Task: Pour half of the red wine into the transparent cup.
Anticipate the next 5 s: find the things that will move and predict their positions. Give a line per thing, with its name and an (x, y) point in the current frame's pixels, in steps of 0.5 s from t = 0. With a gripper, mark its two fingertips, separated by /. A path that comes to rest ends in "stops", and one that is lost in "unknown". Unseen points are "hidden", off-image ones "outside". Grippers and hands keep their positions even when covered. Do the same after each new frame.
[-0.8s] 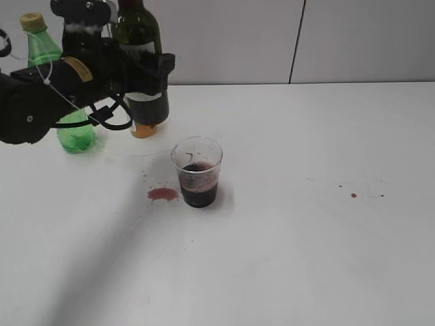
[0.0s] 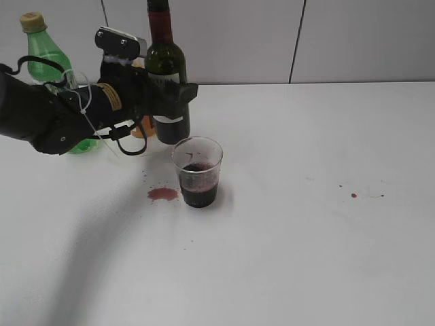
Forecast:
dark green wine bottle: (167, 77) (168, 90) (170, 92) (172, 95) stops
robot's left gripper: (168, 69)/(192, 78) (169, 81)/(193, 91) (172, 82)/(195, 93) (174, 86)/(196, 97) (174, 80)/(199, 93) (171, 56)/(199, 70) outside/(186, 1) outside outside/(18, 4) outside outside

